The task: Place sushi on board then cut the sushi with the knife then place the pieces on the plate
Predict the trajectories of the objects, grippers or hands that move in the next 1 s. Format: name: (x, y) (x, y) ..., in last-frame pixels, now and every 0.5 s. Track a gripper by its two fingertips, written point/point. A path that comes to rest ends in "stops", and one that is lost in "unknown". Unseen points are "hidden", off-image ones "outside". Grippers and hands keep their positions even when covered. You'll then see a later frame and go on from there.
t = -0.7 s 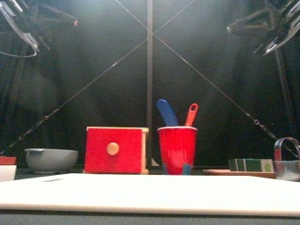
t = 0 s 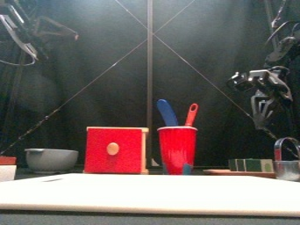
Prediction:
left gripper: (76, 39)/(77, 35) (75, 44)/(75, 40) (74, 49)/(75, 46)
right gripper: (257, 129)/(261, 129) (245, 149)/(259, 153) (237, 165)/(245, 168)

